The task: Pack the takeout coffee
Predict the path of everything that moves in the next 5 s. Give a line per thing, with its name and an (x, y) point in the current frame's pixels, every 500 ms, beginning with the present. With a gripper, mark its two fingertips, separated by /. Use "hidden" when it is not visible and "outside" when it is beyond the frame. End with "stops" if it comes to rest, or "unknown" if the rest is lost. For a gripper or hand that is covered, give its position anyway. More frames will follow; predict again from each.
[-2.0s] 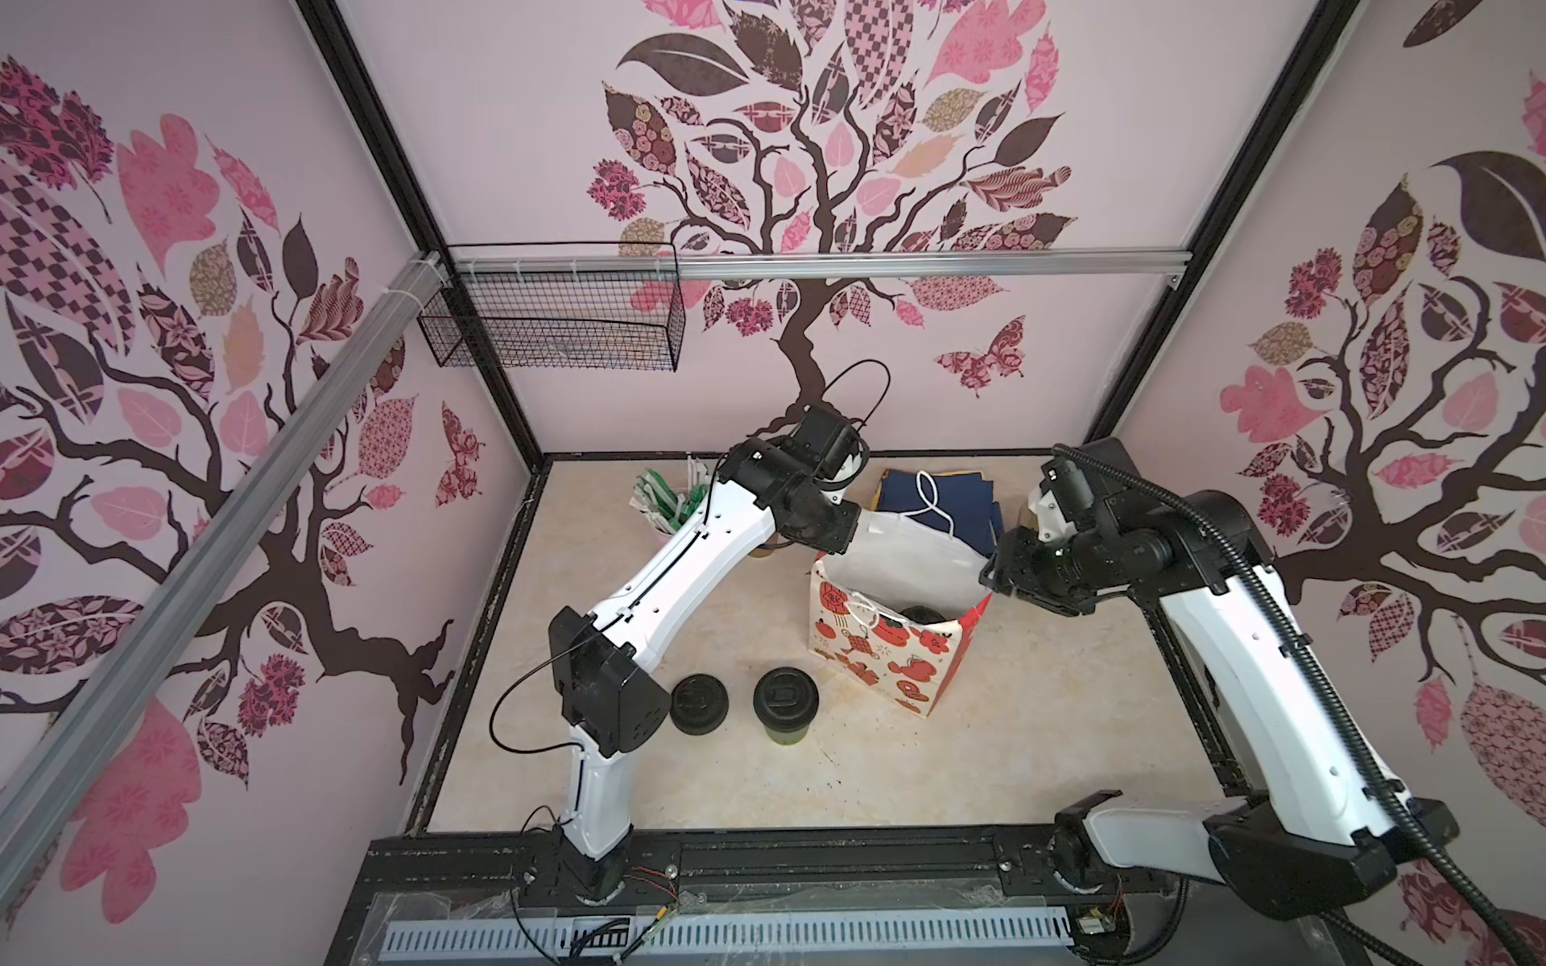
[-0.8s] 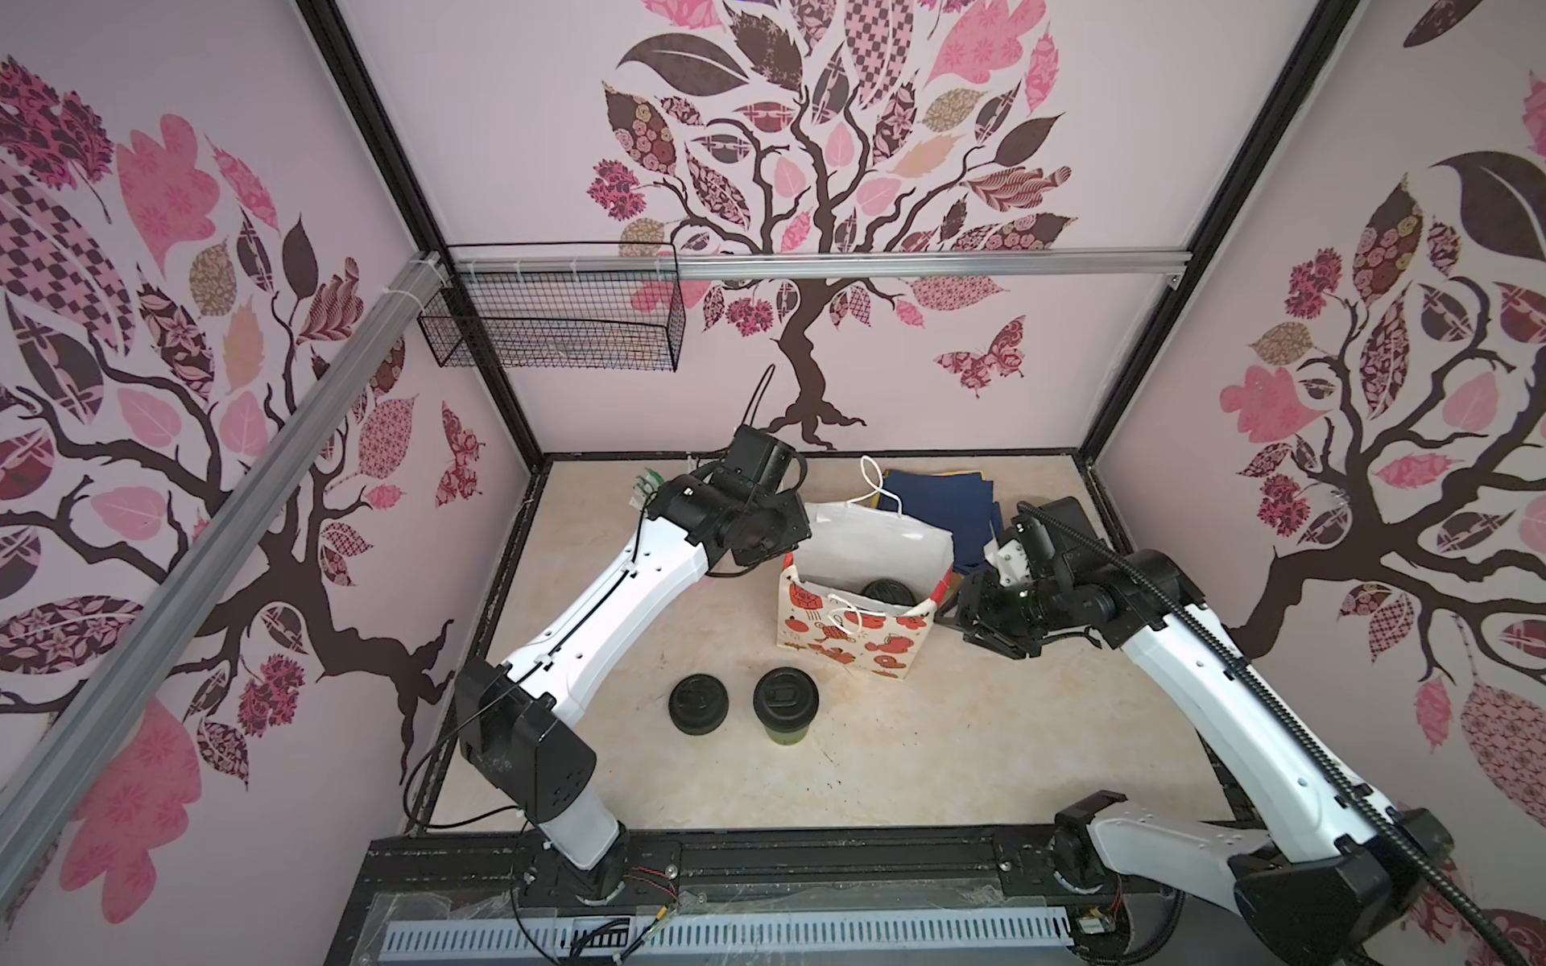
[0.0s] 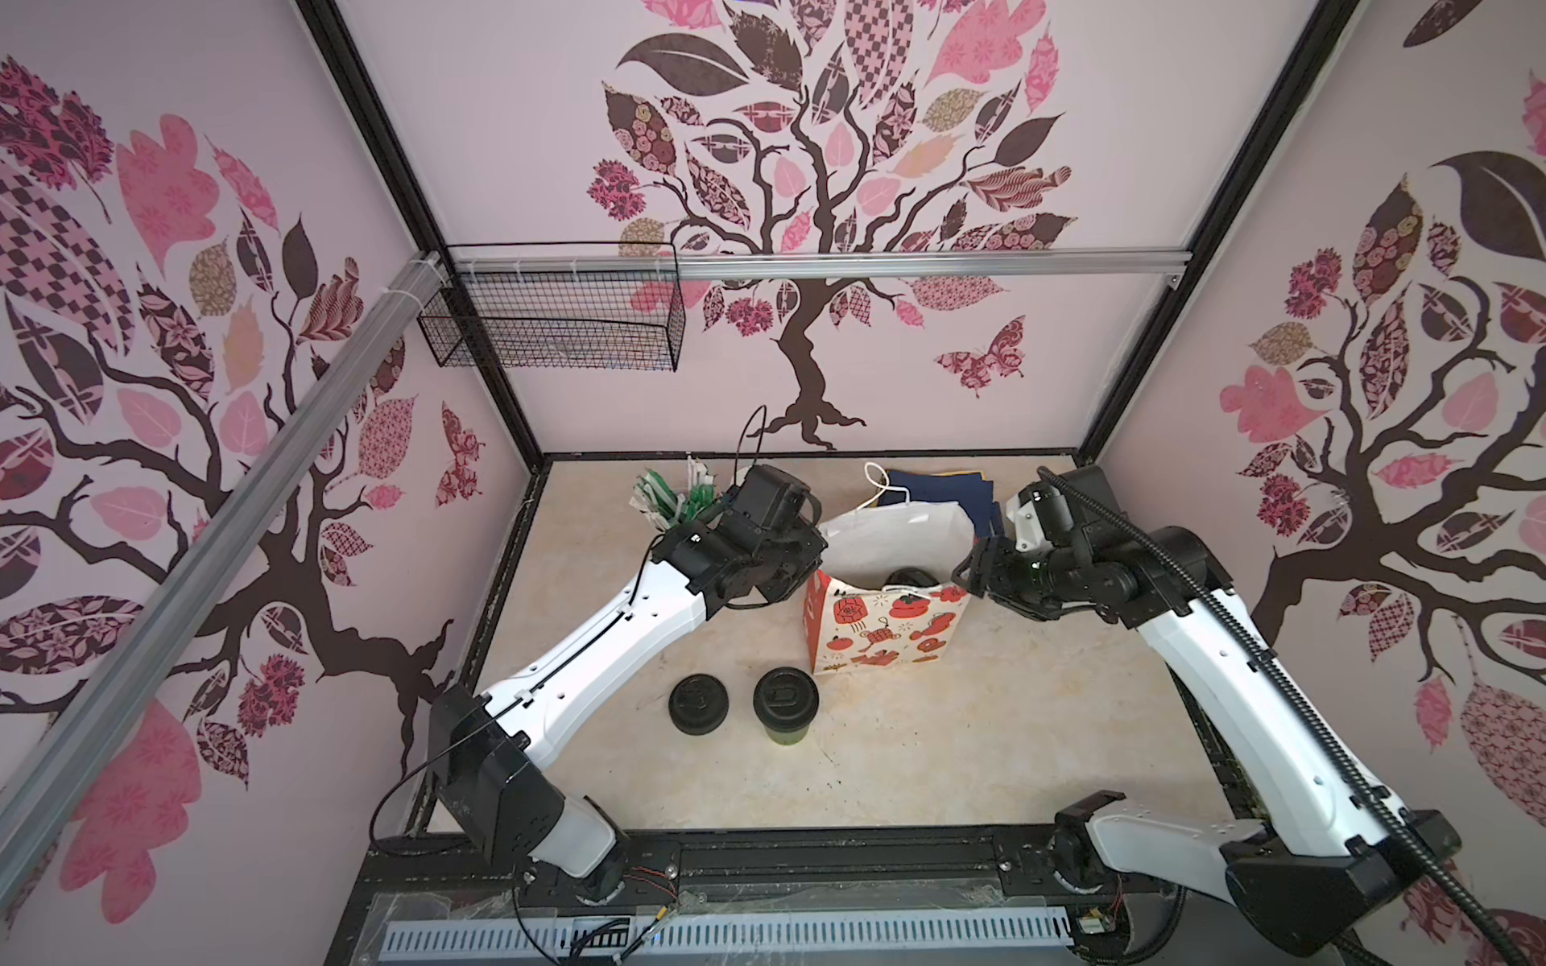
red and white paper bag: (889, 587) (889, 589) (889, 589) (889, 589) (889, 589) (889, 589) (888, 598) (886, 606) (902, 620) (912, 628) (914, 628)
olive coffee cup with black lid: (906, 597) (903, 599) (903, 599) (903, 599) (903, 599) (903, 599) (902, 604) (901, 609) (913, 618) (922, 623) (925, 624)
left gripper: (814, 565)/(824, 555) (812, 572)/(826, 553) (768, 541)/(775, 500) (760, 534)/(767, 495) (754, 531)/(762, 493) (751, 531)/(758, 493) (754, 533)/(761, 494) (756, 534)/(763, 495) (806, 543)/(809, 522) (847, 547)/(847, 538) (875, 545)/(875, 536)
right gripper: (954, 580)/(959, 570) (976, 594)/(983, 577) (969, 587)/(974, 575) (958, 606)/(939, 575) (946, 608)/(926, 579) (932, 599)/(928, 587) (940, 603)/(937, 592) (947, 606)/(947, 597) (965, 608)/(967, 600) stops

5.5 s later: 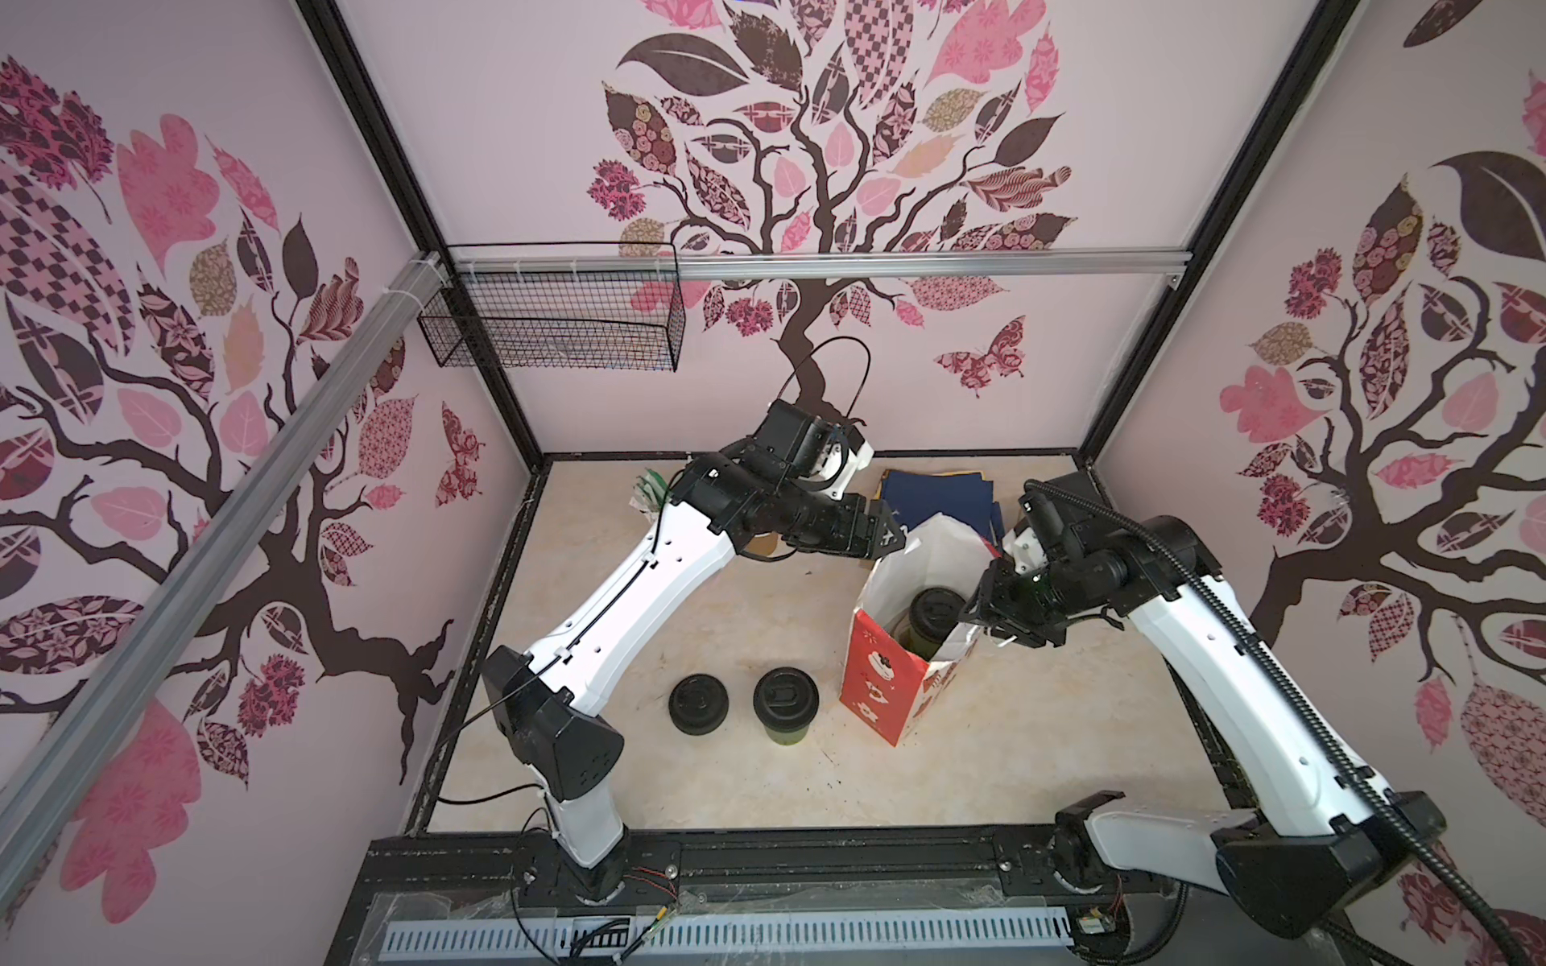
olive coffee cup with black lid: (928, 625) (930, 623) (908, 613) (899, 606) stops
left gripper: (903, 543)/(903, 534) (903, 539)/(903, 534) (874, 546)/(874, 541) (867, 548)/(867, 543) (872, 548)/(872, 543) (874, 548)/(874, 543) (870, 553)/(870, 548) (865, 558)/(865, 553) (858, 568)/(858, 563) stops
right gripper: (964, 621)/(966, 613) (981, 625)/(981, 618) (974, 606)/(974, 599) (964, 580)/(964, 572) (969, 584)/(969, 577) (957, 594)/(957, 587) (961, 587)/(961, 580) (957, 580)/(957, 572) (961, 582)/(961, 575) (961, 582)/(961, 575) (960, 572)/(960, 561)

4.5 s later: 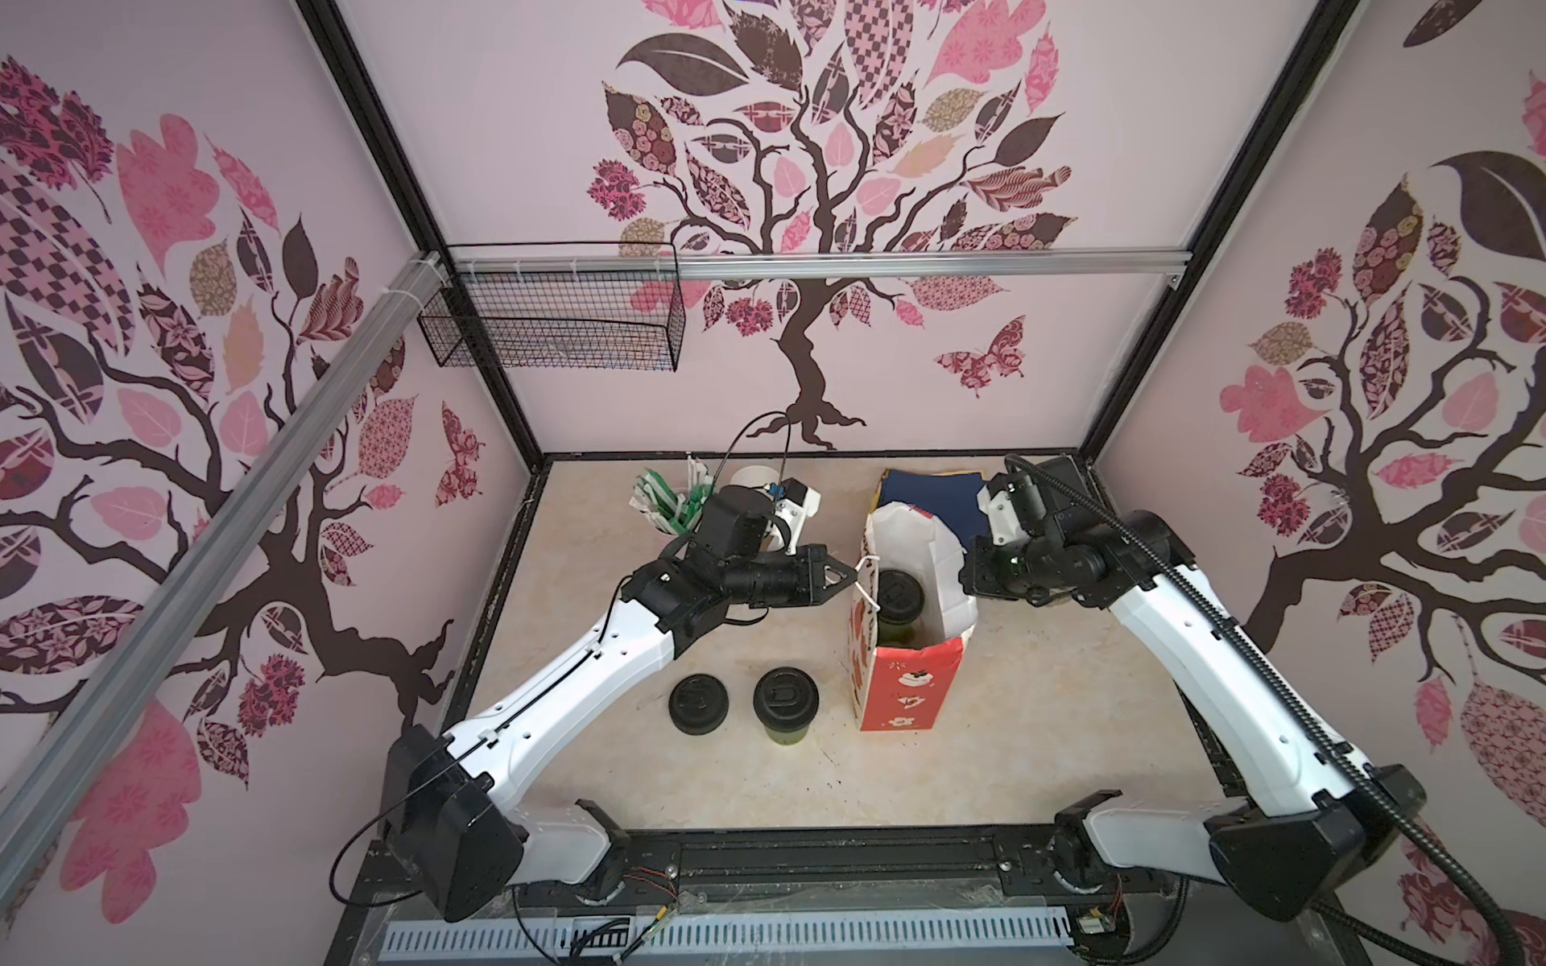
left gripper: (860, 575)/(860, 570) (862, 570)/(861, 562) (833, 559)/(833, 545) (709, 569)/(718, 537) (629, 646)/(635, 615) (615, 669)/(620, 638) (617, 670)/(622, 640) (618, 667)/(623, 638) (619, 665)/(624, 636) (629, 649)/(635, 621) (649, 617)/(658, 592)
right gripper: (961, 582)/(961, 575) (960, 572)/(960, 561) (941, 564)/(938, 549) (870, 601)/(873, 583) (777, 722)/(818, 699) (762, 719)/(815, 699) (761, 714)/(816, 696) (758, 715)/(816, 698) (760, 715)/(818, 698) (773, 713)/(814, 686) (798, 707)/(797, 657)

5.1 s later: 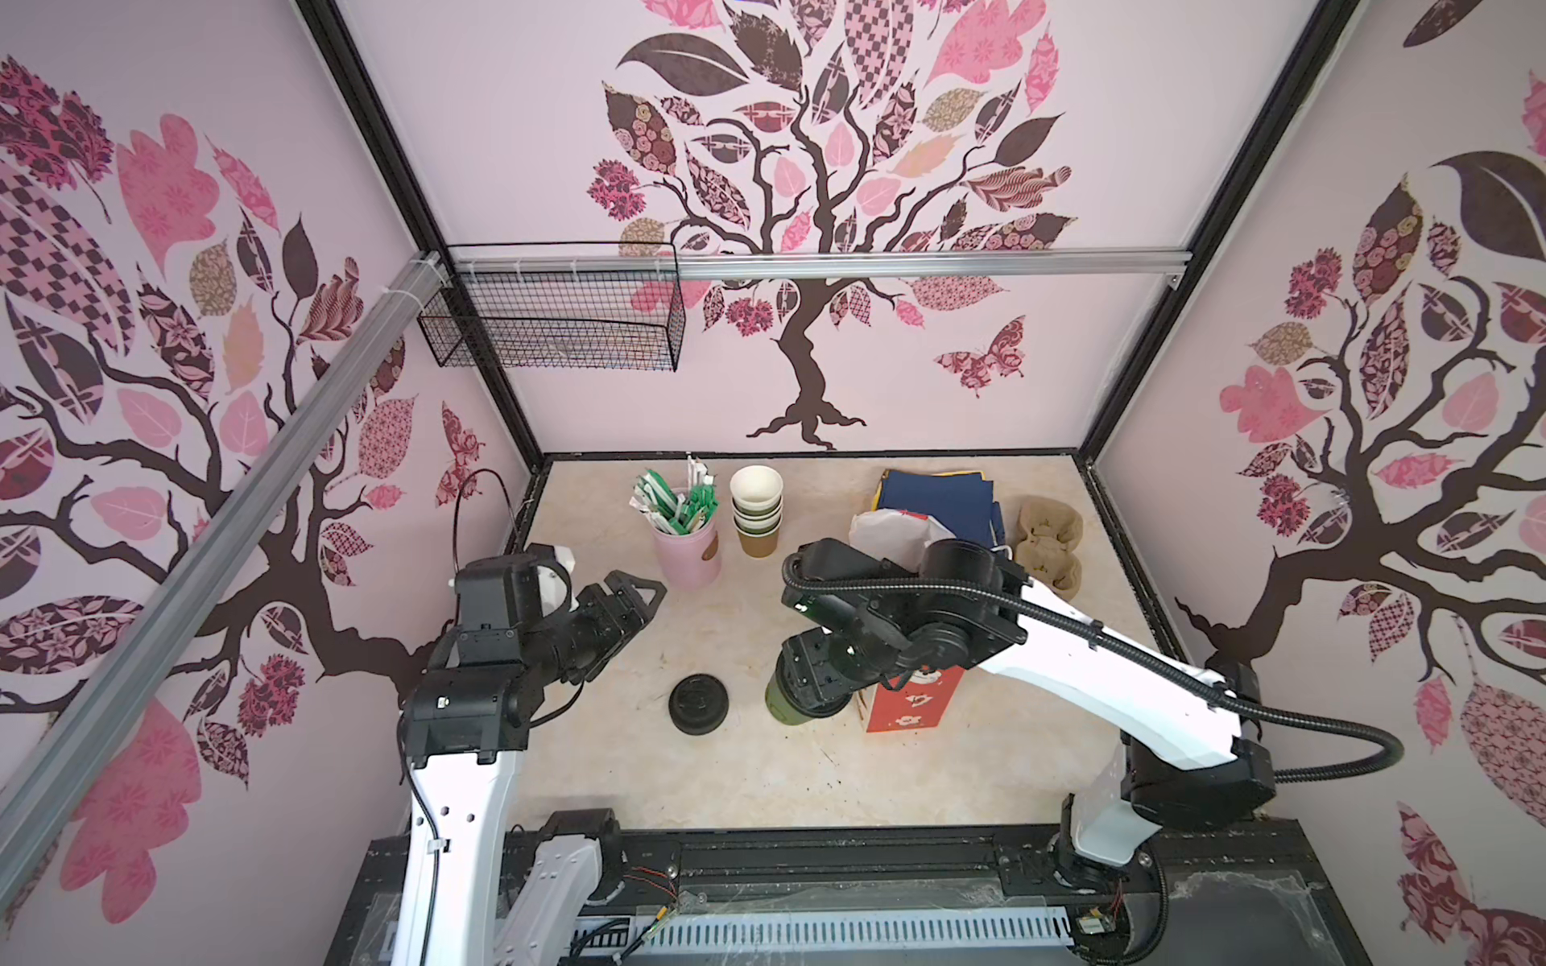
green coffee cup with black lid: (807, 683) (847, 637) (871, 624) (891, 616) (910, 609) (908, 615) (909, 620) stops
left gripper: (655, 609)/(664, 584) (697, 596)/(709, 576) (740, 584)/(748, 568) (782, 573)/(786, 560) (822, 563)/(822, 553) (831, 564)/(831, 556) stops
right gripper: (804, 705)/(792, 650) (856, 671)/(844, 603) (877, 656)/(865, 590) (893, 644)/(883, 582) (907, 633)/(898, 576) (893, 633)/(908, 590) (886, 634)/(926, 604) (886, 636)/(936, 614) stops

